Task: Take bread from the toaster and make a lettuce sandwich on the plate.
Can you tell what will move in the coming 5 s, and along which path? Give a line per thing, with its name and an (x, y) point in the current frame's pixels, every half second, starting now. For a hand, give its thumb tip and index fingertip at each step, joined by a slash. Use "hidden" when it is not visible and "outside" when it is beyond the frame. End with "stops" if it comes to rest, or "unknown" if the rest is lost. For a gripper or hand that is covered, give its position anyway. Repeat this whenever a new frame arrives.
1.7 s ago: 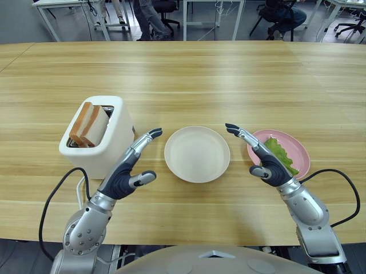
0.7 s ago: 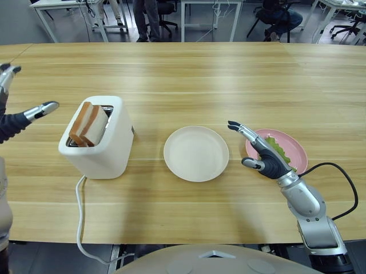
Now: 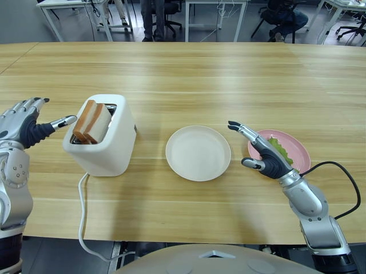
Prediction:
bread slice: (86, 123) (86, 123) (86, 123) (86, 123) (87, 122) (93, 121) (90, 120) (84, 121) (83, 110) (89, 90) (129, 68)
bread slice: (97, 125) (97, 125) (97, 125) (97, 125) (98, 125) (105, 123) (105, 123) (99, 125) (99, 125) (100, 124) (101, 122)
left robot hand: (76, 118)/(49, 100) (92, 124)/(68, 107) (100, 125)/(78, 111) (93, 123)/(68, 109) (83, 121)/(54, 107) (96, 122)/(69, 105) (96, 126)/(76, 110) (87, 129)/(73, 117) (83, 111)/(70, 99) (85, 86)/(73, 70) (123, 64)/(111, 43)
right robot hand: (242, 162)/(228, 126) (240, 162)/(227, 127) (239, 163)/(226, 127) (238, 163)/(225, 127) (238, 162)/(225, 126) (238, 162)/(225, 126) (237, 162)/(224, 126) (236, 163)/(222, 126) (235, 163)/(222, 126) (243, 160)/(234, 124) (278, 156)/(285, 126)

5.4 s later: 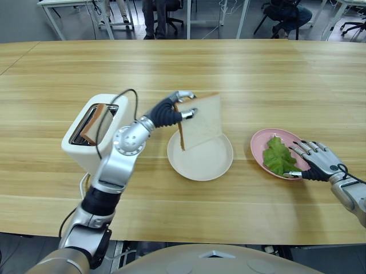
bread slice: (199, 121) (201, 150) (204, 169) (203, 173) (203, 173) (203, 173) (203, 171) (202, 164) stops
bread slice: (97, 124) (97, 124) (97, 124) (97, 124) (97, 124) (97, 124) (97, 124) (97, 124) (99, 122) (100, 120) (99, 114)
green lettuce leaf: (280, 157) (278, 155) (276, 152) (254, 141) (218, 149) (198, 171) (200, 170) (198, 162) (196, 165) (193, 168) (193, 168)
beige plate: (199, 154) (200, 156) (202, 161) (202, 162) (202, 162) (202, 162) (202, 161) stops
left robot hand: (196, 110)/(195, 96) (200, 143)/(197, 129) (202, 168)/(198, 149) (199, 139)/(193, 102) (163, 127)/(143, 83) (117, 123)/(82, 80) (97, 131)/(60, 98) (103, 139)/(73, 115) (105, 132)/(81, 115) (107, 125)/(88, 114) (101, 106)/(89, 97)
right robot hand: (284, 174)/(289, 147) (285, 170)/(287, 148) (290, 160)/(288, 148) (272, 139)/(268, 129) (236, 146)/(232, 136) (214, 169)/(210, 158) (216, 167)/(211, 158) (214, 156)/(209, 146) (212, 162)/(209, 140) (210, 168)/(208, 135) (217, 167)/(217, 133)

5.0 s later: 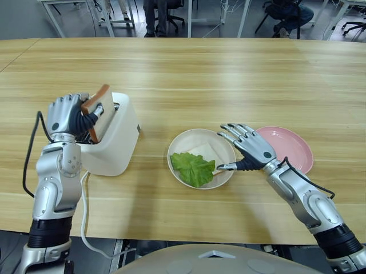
bread slice: (98, 113) (98, 93) (102, 92) (116, 100) (130, 108) (145, 116) (159, 124) (196, 149) (203, 160) (204, 162) (199, 163)
green lettuce leaf: (193, 168) (193, 168) (191, 166) (193, 165) (195, 164) (197, 163) (198, 169) (201, 171) (200, 171) stops
left robot hand: (100, 105)/(89, 95) (97, 88)/(85, 78) (101, 88)/(89, 76) (114, 95)/(104, 84) (129, 103)/(120, 92) (144, 112)/(136, 100) (158, 119)/(151, 108) (192, 138)/(187, 129) (198, 146)/(194, 139) (199, 149)/(194, 142) (194, 153)/(189, 143)
right robot hand: (217, 167)/(217, 133) (199, 179)/(195, 147) (203, 170)/(198, 157) (205, 167)/(200, 155) (206, 166)/(201, 151) (207, 165)/(202, 147) (210, 161)/(205, 129) (238, 175)/(230, 134) (229, 217)/(210, 170) (217, 222)/(198, 178) (206, 210)/(192, 176)

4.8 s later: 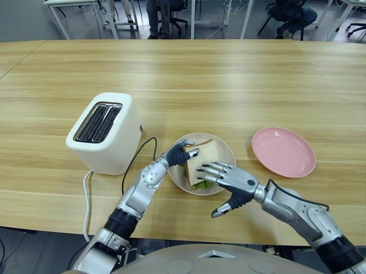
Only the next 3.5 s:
bread slice: (202, 169) (196, 170) (194, 172) (197, 172) (197, 172) (197, 172) (194, 148) (192, 134)
bread slice: (204, 162) (193, 163) (189, 167) (193, 165) (193, 165) (193, 165) (190, 141) (189, 127)
green lettuce leaf: (200, 171) (194, 172) (192, 174) (194, 172) (194, 172) (194, 172) (191, 147) (189, 132)
beige plate: (202, 164) (195, 165) (193, 167) (196, 167) (196, 167) (196, 167) (193, 144) (192, 130)
left robot hand: (199, 150)/(194, 143) (189, 156)/(184, 143) (168, 102)/(145, 42) (139, 114)/(141, 107) (172, 210)/(177, 204) (176, 221)/(182, 212) (175, 182)/(180, 173) (174, 158)/(179, 150)
right robot hand: (212, 215)/(197, 178) (199, 203)/(186, 175) (194, 203)/(183, 177) (198, 174)/(194, 167) (216, 225)/(211, 221) (208, 225)/(204, 219) (201, 189)/(197, 183) (196, 167)/(192, 162)

